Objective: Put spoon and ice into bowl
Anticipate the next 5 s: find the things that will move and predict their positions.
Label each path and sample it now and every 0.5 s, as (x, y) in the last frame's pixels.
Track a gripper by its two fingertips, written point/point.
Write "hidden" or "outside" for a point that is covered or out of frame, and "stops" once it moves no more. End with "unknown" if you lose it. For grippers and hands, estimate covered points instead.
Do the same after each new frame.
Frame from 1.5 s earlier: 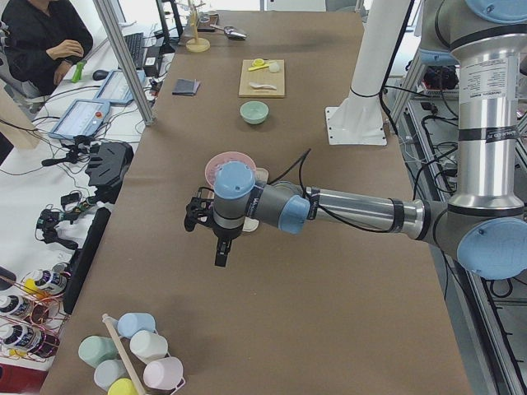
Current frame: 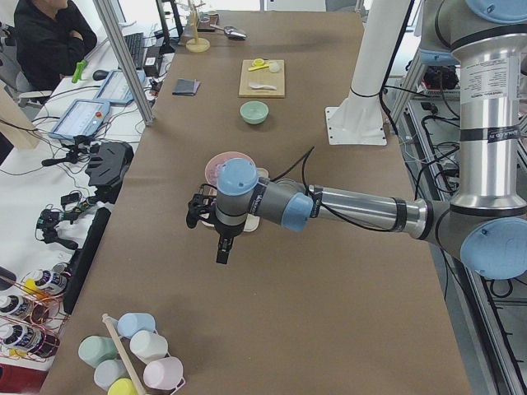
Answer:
robot's left gripper: (222, 259)/(229, 232) (221, 257)/(228, 230) (219, 256)/(226, 229) (217, 253)/(224, 226) (202, 227)/(213, 202) (191, 173)/(205, 152) (204, 161)/(212, 141) (209, 170)/(216, 152) (213, 172)/(219, 156) (214, 175)/(220, 160) (217, 174)/(221, 163)
robot's right gripper: (274, 2)/outside (274, 3)/outside (275, 3)/outside (274, 3)/outside (270, 1)/outside outside (259, 2)/outside (259, 5)/outside stops

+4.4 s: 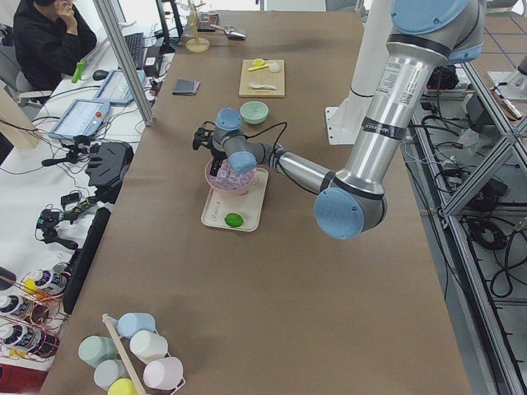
clear ice cube: (217, 172) (217, 172) (217, 172) (216, 163) (214, 152) (212, 140) (225, 123) (242, 109) (251, 110) (253, 112) (253, 114)
robot's left gripper: (214, 174)/(219, 159) (216, 175)/(220, 162) (218, 174)/(222, 163) (219, 170)/(223, 161) (215, 163)/(219, 153) (211, 146)/(213, 136) (218, 115)/(219, 105) (241, 107)/(242, 98) (249, 108)/(249, 99) (250, 112)/(250, 103) (247, 109)/(248, 92)
robot's right gripper: (258, 6)/(258, 1) (258, 5)/(259, 1) (257, 5)/(258, 0) (257, 5)/(258, 0) (257, 4)/outside (255, 7)/(255, 2) (250, 22)/(252, 17) (251, 47)/(253, 41) (257, 65)/(259, 58) (262, 73)/(263, 65) (263, 79)/(264, 70)

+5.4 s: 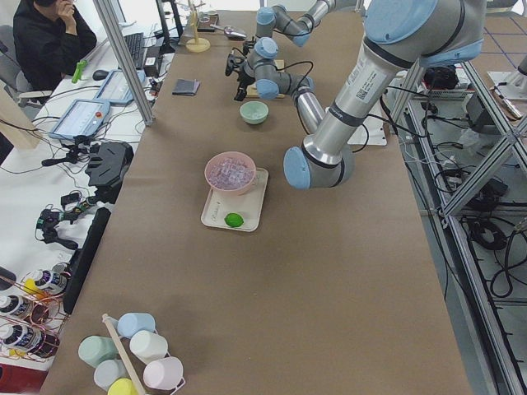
white spoon: hidden hidden hidden hidden hidden (259, 81) (259, 90) (260, 103) (260, 111) stops
robot's left gripper: (236, 100)/(239, 83) (222, 97)/(225, 80) (217, 98)/(221, 81) (216, 98)/(220, 81) (215, 101)/(219, 83) (183, 133)/(191, 115) (164, 172)/(173, 152) (162, 183)/(170, 163) (162, 191)/(170, 170) (167, 209)/(177, 189) (174, 229)/(185, 208)
robot's right gripper: (261, 83)/(262, 74) (263, 88)/(263, 79) (264, 89)/(265, 82) (266, 91)/(266, 86) (265, 87)/(265, 85) (260, 83)/(260, 81) (260, 97)/(260, 95) (262, 104)/(262, 103) (263, 106)/(262, 100) (250, 82)/(248, 72) (247, 46)/(243, 37)

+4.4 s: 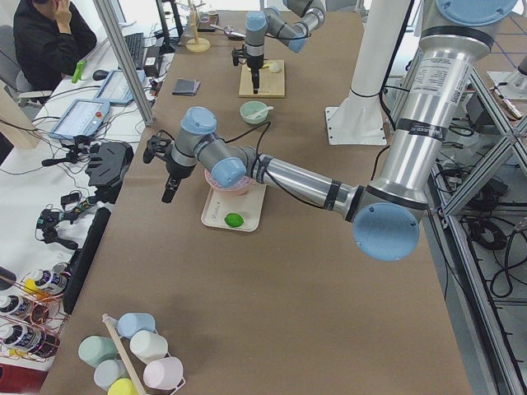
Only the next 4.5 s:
robot's left gripper: (166, 203)/(174, 182) (172, 222)/(182, 202) (184, 248)/(194, 225) (215, 284)/(224, 255) (224, 300)/(232, 270) (205, 286)/(213, 256) (198, 277)/(205, 248) (200, 278)/(206, 250) (202, 280)/(208, 251) (204, 281)/(210, 252)
robot's right gripper: (254, 91)/(252, 81) (247, 55)/(243, 46) (252, 26)/(246, 18) (257, 17)/(252, 9) (260, 13)/(258, 6) (267, 12)/(266, 5) stops

